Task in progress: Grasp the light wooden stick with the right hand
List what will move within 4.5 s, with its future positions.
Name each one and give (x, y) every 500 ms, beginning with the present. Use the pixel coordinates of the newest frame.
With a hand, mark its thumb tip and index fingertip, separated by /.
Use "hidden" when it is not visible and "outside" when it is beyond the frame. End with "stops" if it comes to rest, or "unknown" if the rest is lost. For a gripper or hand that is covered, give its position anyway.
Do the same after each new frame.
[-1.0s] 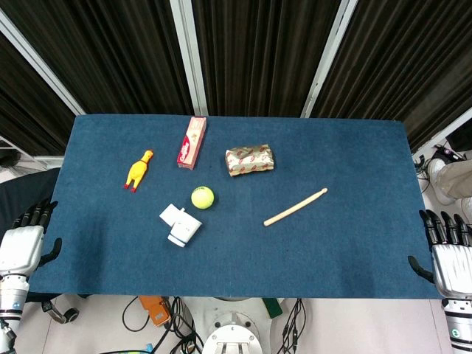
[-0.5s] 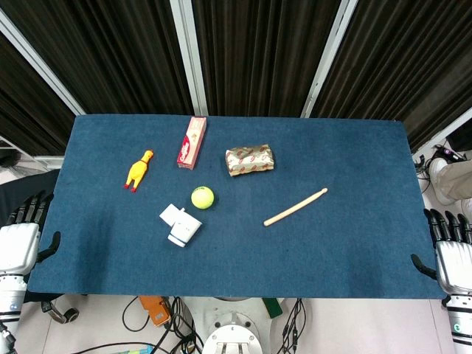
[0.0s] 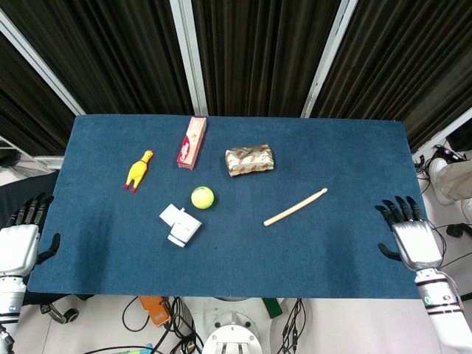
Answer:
light wooden stick: (295, 207) (295, 207) (295, 207) (295, 207) (295, 207) (294, 207) (293, 206) (291, 206) (288, 204) (282, 195)
left robot hand: (58, 235)/(52, 197) (54, 235)/(41, 201) stops
right robot hand: (380, 244)/(376, 206) (307, 222)/(298, 202) (298, 218)/(294, 203) (299, 212)/(296, 201) (297, 212)/(294, 201) (295, 211)/(292, 202) (293, 211)/(289, 203) (289, 212)/(286, 204) (285, 211)/(282, 202) (281, 204)/(277, 194)

